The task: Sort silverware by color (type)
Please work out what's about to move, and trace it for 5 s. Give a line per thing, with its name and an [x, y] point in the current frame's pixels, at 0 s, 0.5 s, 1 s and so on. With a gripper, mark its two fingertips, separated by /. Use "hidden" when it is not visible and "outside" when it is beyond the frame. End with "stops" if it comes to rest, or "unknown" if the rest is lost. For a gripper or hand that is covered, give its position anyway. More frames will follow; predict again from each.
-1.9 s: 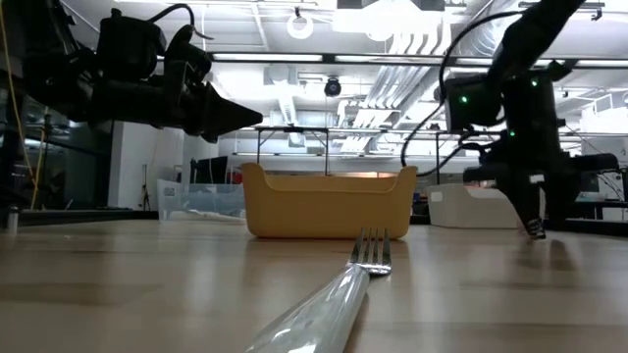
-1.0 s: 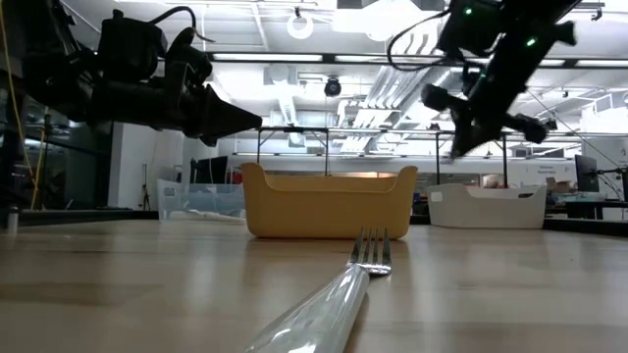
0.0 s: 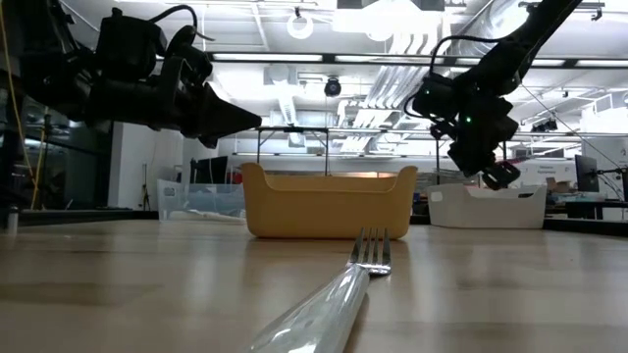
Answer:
pink-handled utensil: [493, 170] [498, 188] hidden hidden hidden hidden hidden hidden hidden hidden hidden
robot's left gripper: [260, 122]/[260, 122] [260, 124]/[260, 124] [260, 125]/[260, 125] [260, 125]/[260, 125] [260, 127]/[260, 127] [260, 132]/[260, 132] [281, 136]/[281, 136] [293, 158]/[293, 158] [307, 189]/[318, 183] [329, 214]/[358, 206] [331, 258]/[371, 256]
robot's right gripper: [467, 175]/[467, 175] [470, 193]/[470, 193] [469, 203]/[469, 203] [455, 187]/[462, 195] [446, 165]/[448, 166] [439, 144]/[439, 144] [445, 129]/[445, 129] [440, 115]/[440, 115] stops

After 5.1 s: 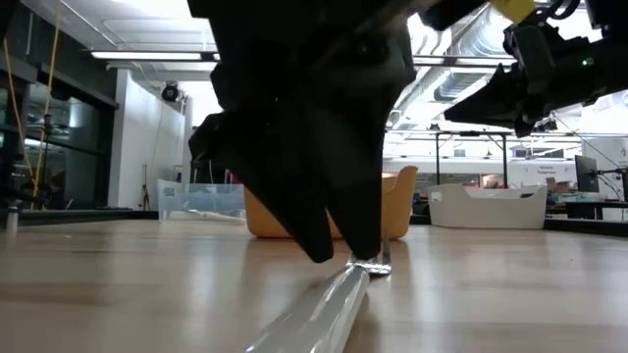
white-handled fork: [330, 300] [336, 301] [324, 302] [169, 275] [171, 265] [159, 239] [159, 210] [218, 225] [224, 236] stops
robot's left gripper: [323, 256]/[360, 256] [338, 258]/[376, 255] [310, 280]/[345, 284] [244, 273]/[251, 278] [235, 270]/[240, 278] [225, 266]/[225, 266] [208, 169]/[208, 170] [198, 114]/[198, 114] [224, 154]/[221, 151] [229, 214]/[218, 215] [238, 237]/[230, 240]
robot's right gripper: [444, 117]/[444, 117] [446, 115]/[446, 115] [446, 115]/[446, 115] [446, 115]/[446, 115] [446, 115]/[446, 115] [446, 115]/[446, 115] [443, 104]/[443, 104] [442, 98]/[442, 98] stops

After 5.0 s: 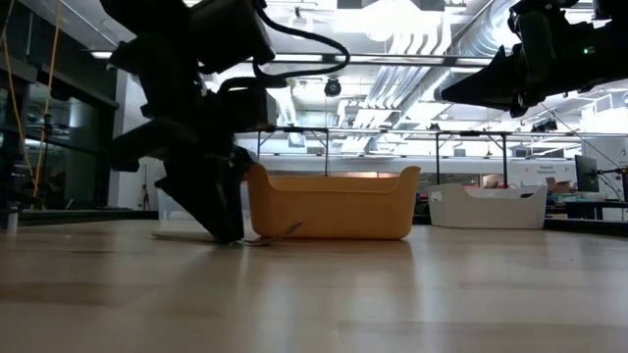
white-handled fork: [224, 236] [186, 227] [148, 218] [139, 221] [150, 232] [140, 220] [130, 207] [167, 171] [205, 165] [214, 188] [211, 204]
robot's left gripper: [238, 237]/[230, 240] [212, 258]/[210, 259] [161, 218]/[161, 218] [176, 170]/[176, 170] [152, 207]/[141, 208] [130, 239]/[122, 240] [124, 213]/[121, 213] [162, 175]/[161, 175] [215, 154]/[215, 155] [219, 187]/[219, 187] [216, 192]/[217, 193]

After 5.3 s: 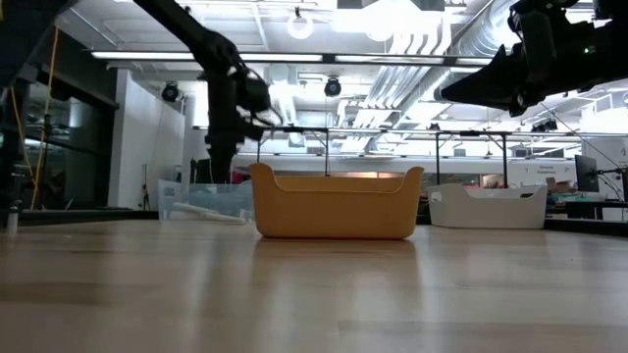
robot's left gripper: [220, 179]/[221, 180] [261, 138]/[261, 138] [270, 118]/[270, 118] [257, 115]/[257, 115] [222, 95]/[222, 95] [195, 105]/[195, 105] [179, 108]/[179, 108] [168, 87]/[168, 87] [172, 99]/[172, 99] stops
robot's right gripper: [441, 95]/[441, 95] [439, 107]/[439, 107] [401, 114]/[401, 114] [417, 127]/[417, 127] [449, 122]/[449, 122] [466, 119]/[466, 119] [475, 107]/[475, 107] [475, 111]/[475, 111] [472, 124]/[472, 124] stops

